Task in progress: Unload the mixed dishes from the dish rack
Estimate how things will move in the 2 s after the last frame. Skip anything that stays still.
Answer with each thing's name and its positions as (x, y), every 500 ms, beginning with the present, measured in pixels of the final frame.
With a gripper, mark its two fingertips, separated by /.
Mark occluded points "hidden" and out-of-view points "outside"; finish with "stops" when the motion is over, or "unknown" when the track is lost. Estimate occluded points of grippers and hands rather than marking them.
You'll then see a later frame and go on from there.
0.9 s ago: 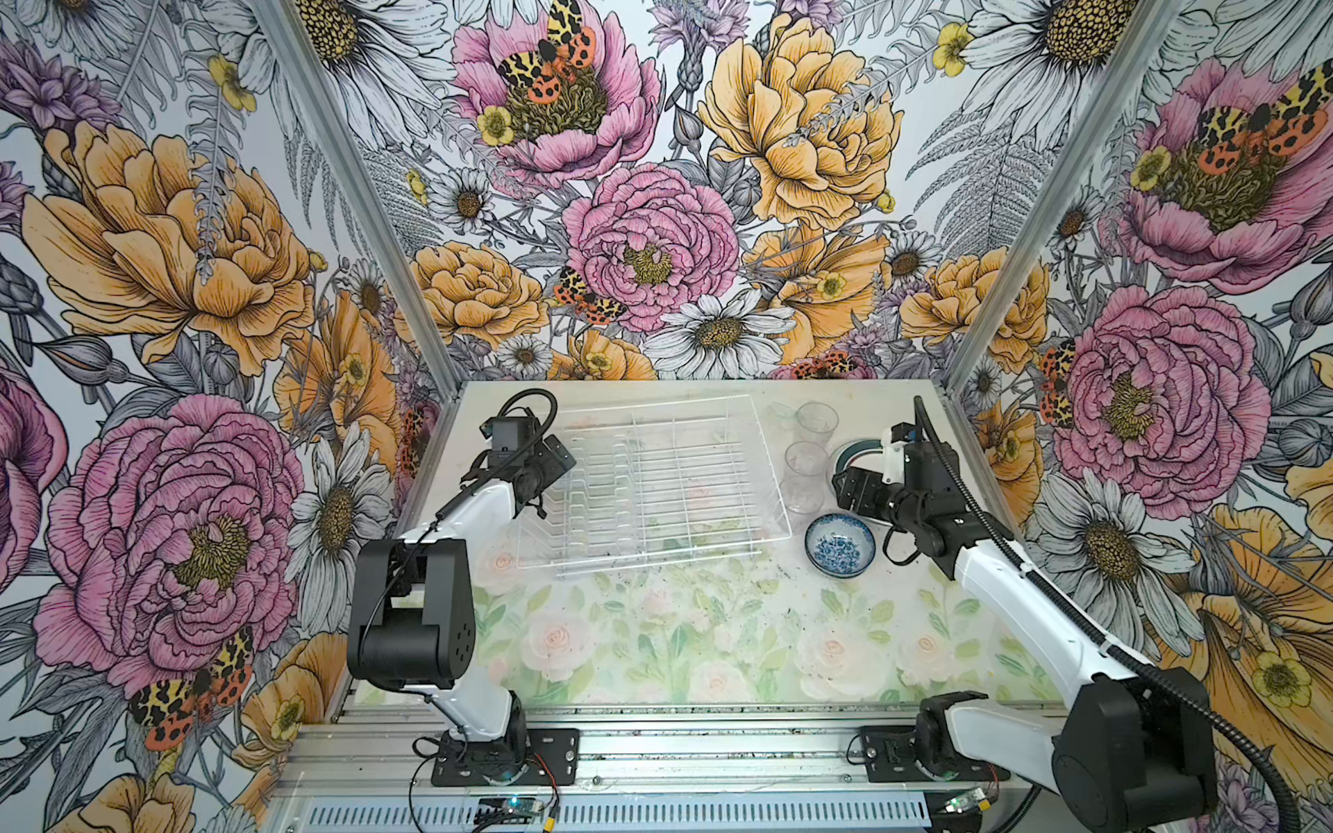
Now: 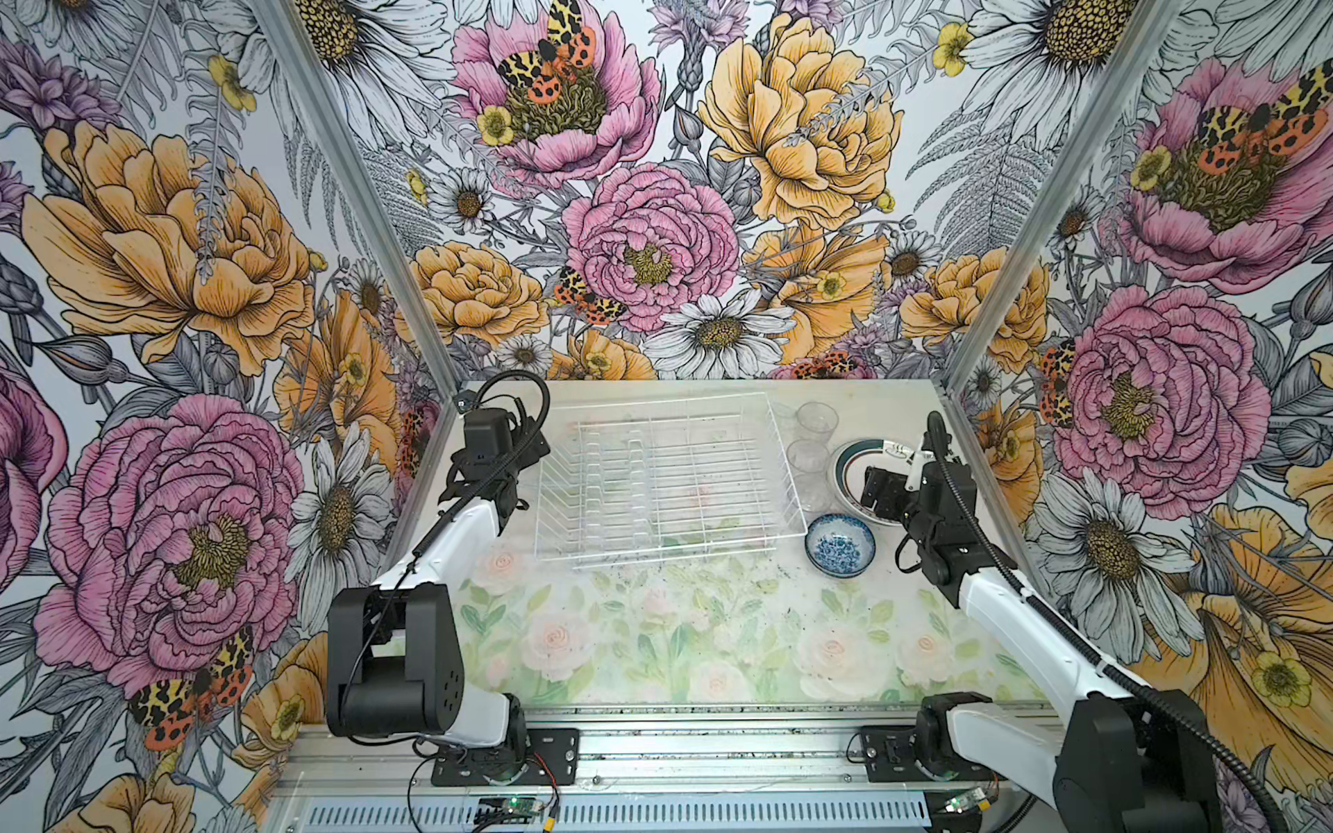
left gripper: (514, 506)/(527, 504) (483, 546)/(508, 546) (496, 550)/(521, 552) (501, 546)/(524, 546) (510, 544)/(533, 544)
right gripper: (904, 506)/(923, 502) (908, 531)/(929, 529) (908, 541)/(929, 539) (896, 546)/(917, 544) (894, 548)/(914, 546)

